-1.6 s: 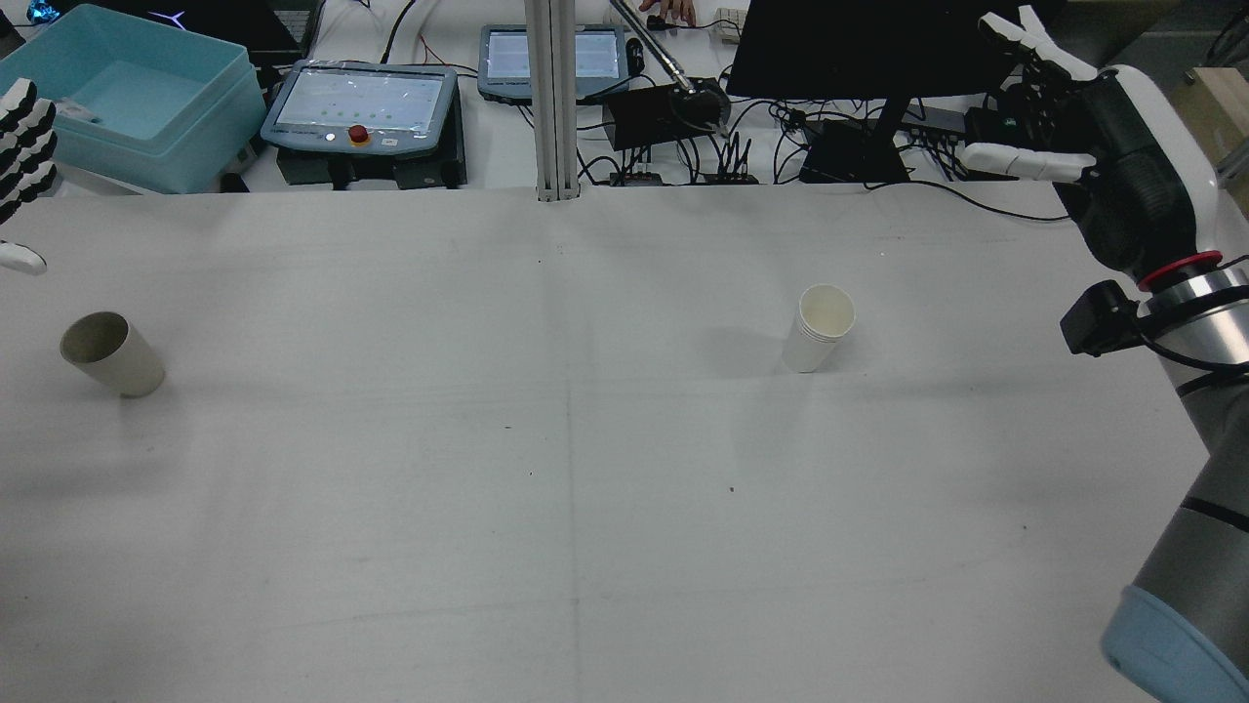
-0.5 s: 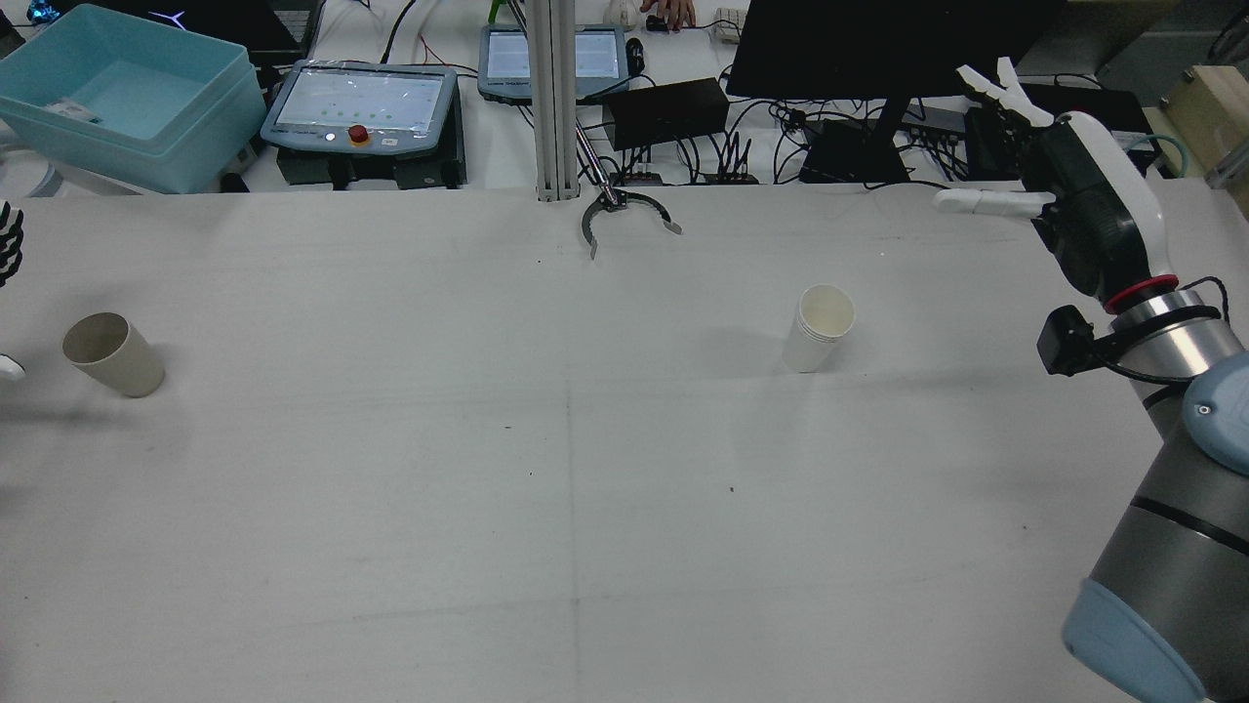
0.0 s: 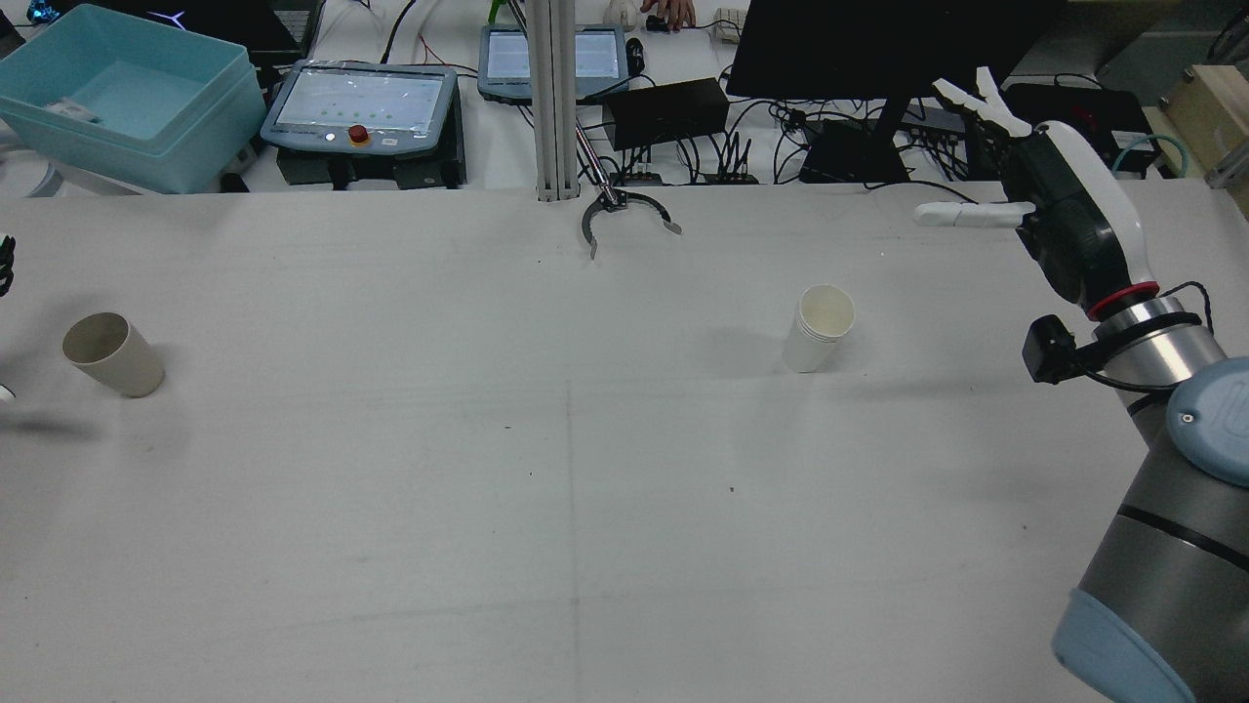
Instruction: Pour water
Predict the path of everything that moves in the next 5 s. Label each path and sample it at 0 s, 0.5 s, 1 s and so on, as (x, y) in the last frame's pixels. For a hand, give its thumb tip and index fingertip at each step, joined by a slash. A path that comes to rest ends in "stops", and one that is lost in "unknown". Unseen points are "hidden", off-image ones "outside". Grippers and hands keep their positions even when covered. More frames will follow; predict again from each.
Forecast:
left robot hand: (12, 396)/(4, 238) (55, 395)/(45, 244) (93, 394)/(82, 249) (110, 394)/(103, 255) (119, 394)/(115, 250) (125, 403)/(127, 259) (138, 416)/(146, 277) (146, 401)/(146, 275) (148, 393)/(153, 284) (139, 382)/(152, 284) (131, 355)/(144, 271)
right robot hand: (915, 213)/(935, 82) (911, 219)/(927, 90) (907, 225)/(921, 96) (903, 229)/(917, 98) (901, 232)/(913, 103) stops

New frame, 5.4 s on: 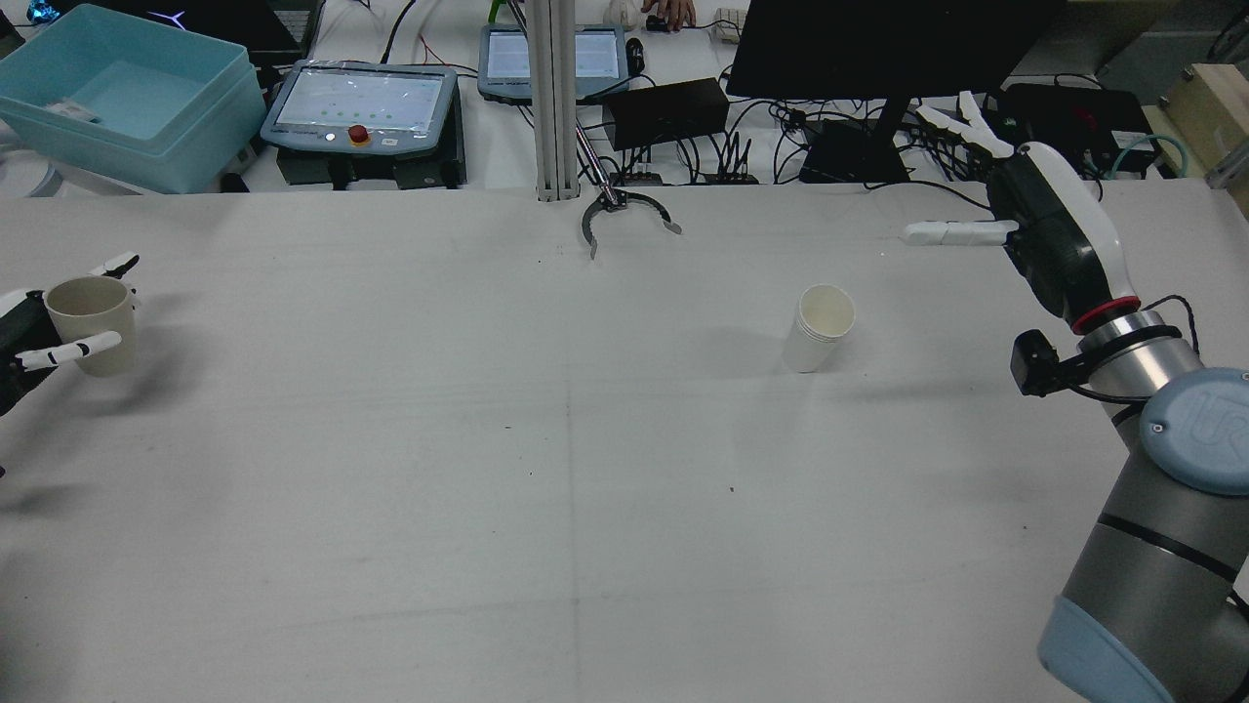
beige cup: (92, 322) (93, 295) (101, 284) (98, 281) (94, 279) (91, 278) (89, 280) (86, 282) (78, 286) (70, 291) (65, 293)
left robot hand: (119, 336)/(137, 256) (122, 307)/(142, 223) (142, 316)/(154, 213) (139, 314)/(151, 211) (135, 311)/(149, 210) (132, 309)/(146, 209) (130, 311)/(143, 210) (127, 313)/(139, 212) (119, 317)/(132, 216) (111, 320)/(125, 220) (107, 322)/(120, 223)
right robot hand: (906, 232)/(917, 105) (852, 222)/(883, 111) (834, 236)/(858, 128) (833, 273)/(856, 168) (832, 312)/(855, 209) (832, 341)/(856, 241) (833, 337)/(861, 243) (829, 335)/(859, 247) (809, 342)/(834, 263) (789, 348)/(808, 279) (776, 349)/(789, 303)

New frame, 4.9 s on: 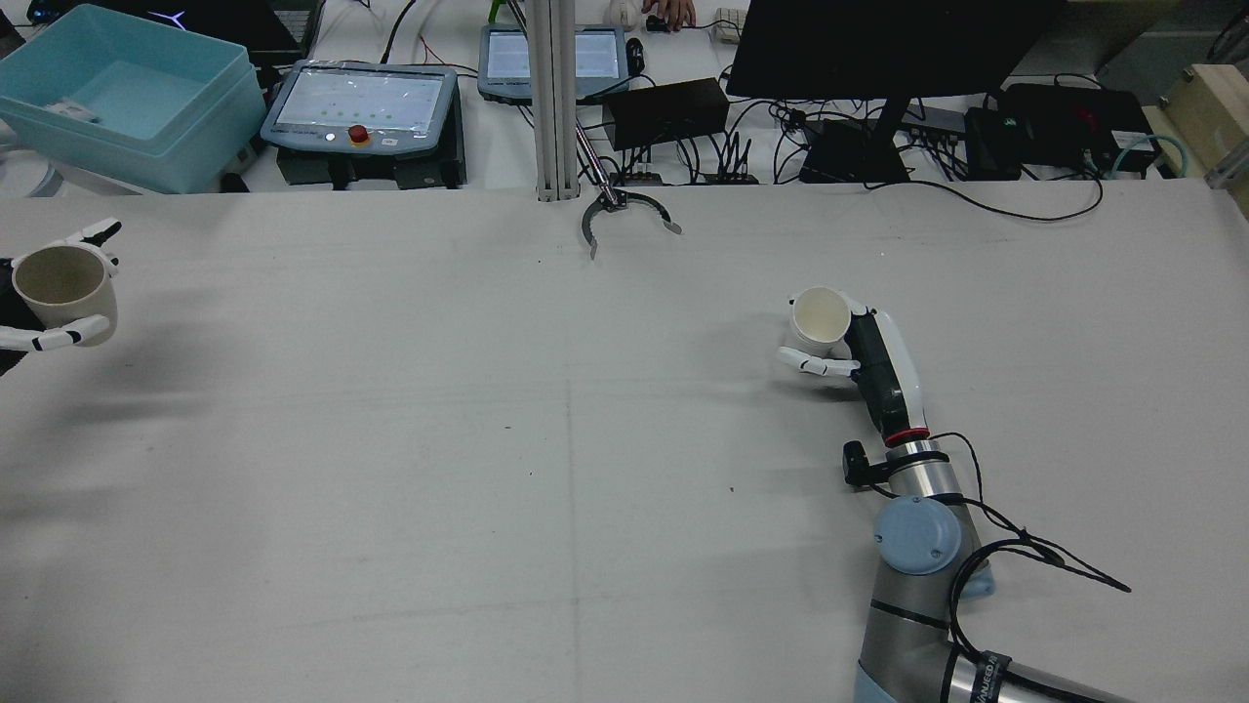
beige cup: (64, 293) (75, 289) (185, 265) (393, 303) (509, 337) (550, 369) (569, 386) (566, 383) (478, 337) (323, 274) (175, 284)
white stacked paper cups: (816, 330) (809, 341) (805, 316) (810, 280) (818, 195) (779, 178) (647, 299) (619, 318) (782, 178) (907, 125) (944, 144)
left robot hand: (107, 322)/(119, 223) (115, 319)/(129, 219) (221, 297)/(235, 198) (420, 340)/(438, 245) (531, 375)/(551, 282) (569, 407)/(591, 315) (591, 425)/(609, 334) (587, 420)/(605, 330) (502, 372)/(520, 281) (354, 301)/(364, 219) (209, 300)/(207, 226)
right robot hand: (779, 351)/(788, 301) (771, 340)/(790, 306) (771, 314)/(788, 274) (772, 282)/(794, 237) (764, 217)/(796, 144) (724, 226)/(749, 111) (626, 361)/(608, 221) (600, 376)/(580, 245) (728, 220)/(759, 109) (842, 137)/(893, 58) (882, 147)/(927, 85)

